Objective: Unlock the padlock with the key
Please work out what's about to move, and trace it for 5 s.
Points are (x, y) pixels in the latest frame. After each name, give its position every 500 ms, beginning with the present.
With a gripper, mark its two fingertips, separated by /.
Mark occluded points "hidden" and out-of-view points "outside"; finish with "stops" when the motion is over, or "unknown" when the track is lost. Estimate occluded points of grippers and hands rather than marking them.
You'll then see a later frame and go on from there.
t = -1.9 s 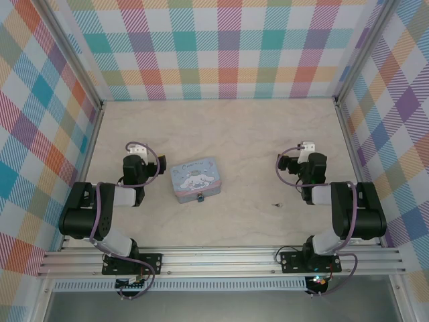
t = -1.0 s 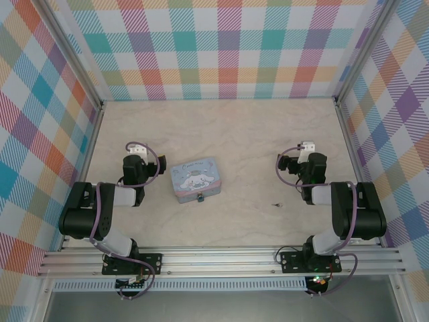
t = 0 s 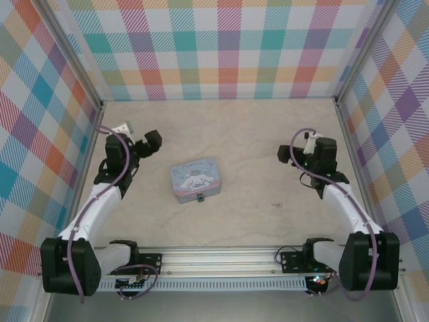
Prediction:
small metal key on ring: (277, 205) (277, 205) (277, 205) (277, 205) (276, 205) (268, 199) (250, 180) (231, 161) (217, 152) (211, 157) (208, 159)
robot's left gripper: (136, 142)/(156, 134) (170, 168)/(188, 162) (171, 168)/(189, 161) (170, 166)/(189, 160) (170, 166)/(188, 160) (169, 165)/(188, 158) (178, 155)/(195, 149) (201, 157)/(207, 141) (212, 169)/(212, 154) (211, 169)/(210, 156) (210, 166)/(209, 157)
robot's right gripper: (282, 148)/(303, 152) (268, 190)/(286, 196) (271, 200)/(283, 204) (273, 203)/(279, 205) (275, 204)/(277, 205) (273, 204)/(273, 204) (254, 176)/(254, 176) (238, 147)/(239, 147) (216, 150)/(217, 150) (210, 153)/(210, 153) (208, 154)/(209, 155)

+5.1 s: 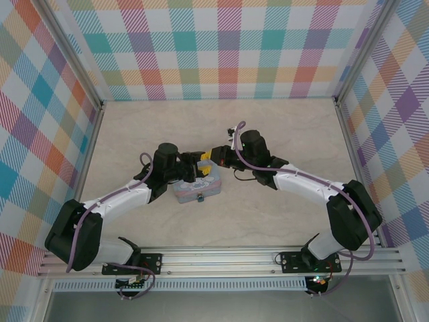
small metal key on ring: (208, 160) (207, 161) (206, 162) (206, 164) (208, 165) (194, 137) (198, 135) (200, 135) (200, 137) (200, 138) (202, 142)
robot's left gripper: (210, 166)/(209, 158) (210, 166)/(209, 158) (210, 167)/(209, 159) (210, 164)/(210, 159) (210, 163)/(210, 162) (192, 132)/(193, 132) (197, 126)/(197, 126) (199, 126)/(199, 126) (200, 128)/(200, 128) (199, 129)/(199, 129) (188, 130)/(198, 132)
robot's right gripper: (208, 154)/(208, 155) (207, 155)/(207, 155) (208, 160)/(208, 160) (210, 159)/(210, 159) (213, 162)/(213, 162) (217, 155)/(220, 157) (204, 148)/(203, 147) (201, 143)/(200, 142) (200, 139)/(200, 138) (199, 138)/(199, 138) (208, 155)/(208, 155)

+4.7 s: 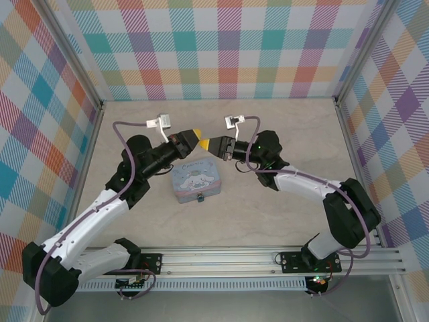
small metal key on ring: (200, 139) (203, 144) (206, 150) (209, 156) (208, 156) (208, 156) (207, 155) (207, 155) (210, 156) (219, 159) (225, 163)
robot's left gripper: (196, 132)/(199, 131) (193, 134)/(203, 141) (205, 145)/(211, 152) (207, 148)/(210, 152) (209, 149)/(209, 149) (209, 148)/(209, 148) (209, 148)/(209, 148) (208, 147)/(208, 147) (202, 143)/(209, 149) (154, 154)/(175, 146) (164, 184)/(182, 174)
robot's right gripper: (201, 142)/(201, 142) (210, 160)/(210, 160) (208, 162)/(208, 162) (207, 159)/(207, 159) (207, 161)/(208, 158) (208, 160)/(208, 157) (208, 159)/(208, 157) (207, 159)/(207, 158) (209, 158)/(209, 158) (222, 164)/(223, 164) (226, 166)/(226, 166)

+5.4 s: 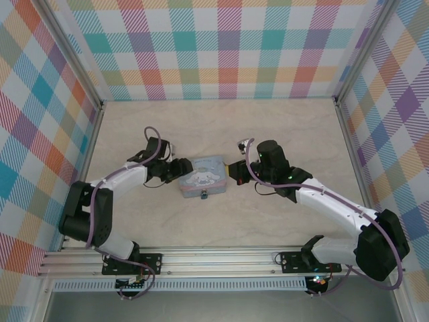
small metal key on ring: (225, 164) (230, 165) (234, 167) (236, 165) (235, 162) (235, 158) stops
blue and pink cartoon tin box: (202, 176) (210, 170) (218, 164) (221, 161) stops
small metal padlock: (204, 195) (209, 188) (215, 181) (217, 178) (217, 178) (217, 178) (217, 178) (217, 178) hidden hidden hidden
robot's left gripper: (180, 175)/(191, 170) (194, 159)/(206, 156) (195, 148)/(213, 147) (179, 161)/(198, 163) (192, 175)/(208, 178) (204, 181)/(217, 184) (207, 178)/(219, 181) (210, 178)/(220, 181) (212, 177)/(221, 180) stops
robot's right gripper: (227, 168)/(227, 168) (230, 177)/(230, 177) (234, 174)/(235, 174) (235, 170)/(235, 170) (234, 163)/(234, 163) stops

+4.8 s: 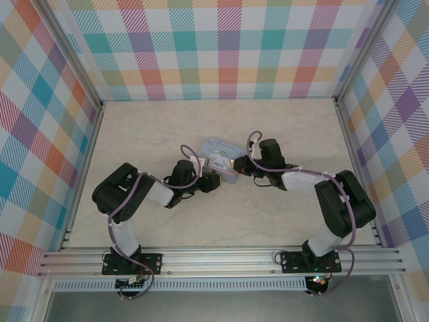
small metal key on ring: (233, 159) (233, 159) (233, 159) (233, 161) (234, 173) (233, 186) (232, 185) (230, 181) (230, 179) stops
robot's right gripper: (232, 165)/(232, 165) (232, 165)/(232, 165) (231, 166)/(232, 166) (232, 166)/(232, 166) (237, 170)/(238, 170) (234, 192)/(235, 192) (233, 189)/(233, 189) (231, 185)/(231, 185) (230, 184)/(230, 184) stops

